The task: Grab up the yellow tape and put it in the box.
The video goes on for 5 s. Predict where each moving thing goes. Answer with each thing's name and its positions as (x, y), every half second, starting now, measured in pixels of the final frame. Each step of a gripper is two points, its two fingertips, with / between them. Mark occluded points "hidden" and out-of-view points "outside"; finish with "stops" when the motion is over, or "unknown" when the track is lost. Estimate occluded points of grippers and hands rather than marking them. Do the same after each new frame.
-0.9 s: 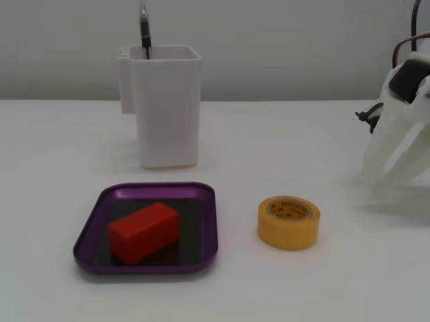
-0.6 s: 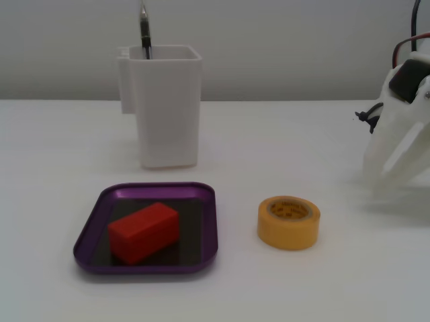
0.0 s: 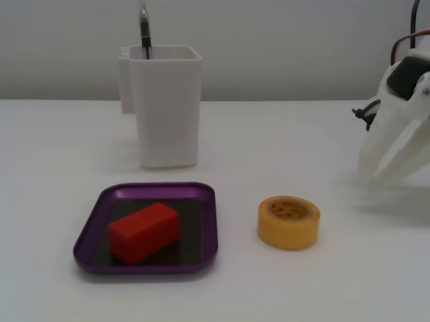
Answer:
yellow tape roll: (288, 223) (288, 223) (288, 223) (288, 223) (292, 220) (293, 194) (244, 121) (167, 144) (166, 165) (164, 187) (163, 200)
gripper: (366, 185)/(366, 184) (357, 134)/(348, 129) (335, 167)/(319, 167) (315, 212)/(291, 215) (315, 216)/(291, 218) (318, 216)/(317, 216) (265, 120)/(264, 120) (172, 154)/(171, 154) (166, 180)/(166, 180) (186, 187)/(183, 187) (183, 76)/(156, 64)

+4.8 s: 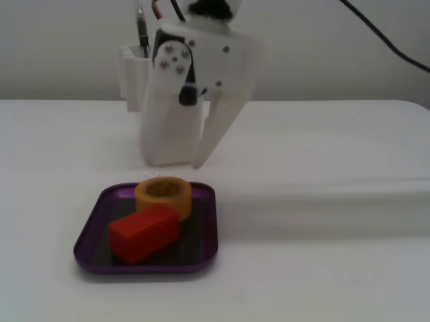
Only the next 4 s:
gripper: (188, 172)/(164, 168) outside (364, 50)/(344, 33) (340, 154)/(325, 140) (360, 190)/(344, 179) (362, 190)/(359, 188) stops

